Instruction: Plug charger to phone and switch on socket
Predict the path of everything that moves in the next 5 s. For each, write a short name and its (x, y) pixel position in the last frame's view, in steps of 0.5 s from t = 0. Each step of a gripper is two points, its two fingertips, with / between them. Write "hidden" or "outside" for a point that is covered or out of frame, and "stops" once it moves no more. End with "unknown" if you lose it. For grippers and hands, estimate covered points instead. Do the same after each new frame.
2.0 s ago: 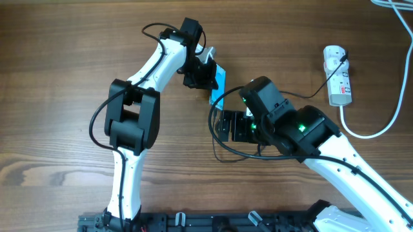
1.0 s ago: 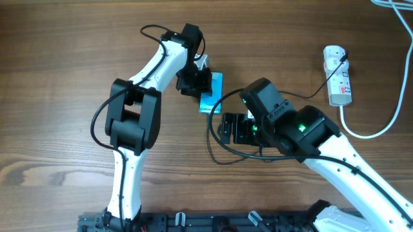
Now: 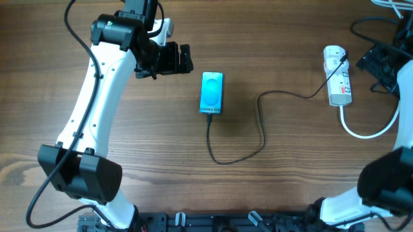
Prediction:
robot's right gripper: (369, 67)/(400, 89) (353, 71)/(379, 89) (348, 72)/(372, 90) (345, 74)/(369, 92) (350, 74)/(376, 94) (339, 102)/(372, 120) (296, 135)/(329, 136) (288, 149)/(320, 154) (285, 125)/(319, 113) (282, 120)/(317, 104) (283, 124)/(320, 109)

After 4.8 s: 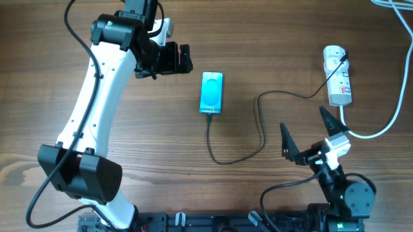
robot's left gripper: (159, 71)/(191, 68) (159, 71)/(191, 68) (159, 71)/(191, 68) (159, 71)/(191, 68) (159, 71)/(191, 68) (159, 71)/(191, 68) (136, 63)/(174, 62) (131, 115)/(165, 117) (120, 127)/(156, 133) (116, 119)/(152, 127) (114, 117)/(148, 121)
robot's right gripper: (282, 123)/(319, 107) (286, 122)/(322, 110) (295, 120)/(331, 116) stops

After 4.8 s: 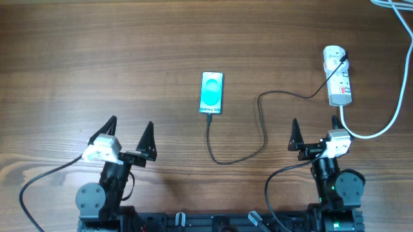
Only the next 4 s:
robot's left gripper: (115, 116)/(150, 122) (106, 116)/(140, 117) (100, 125)/(135, 122) stops

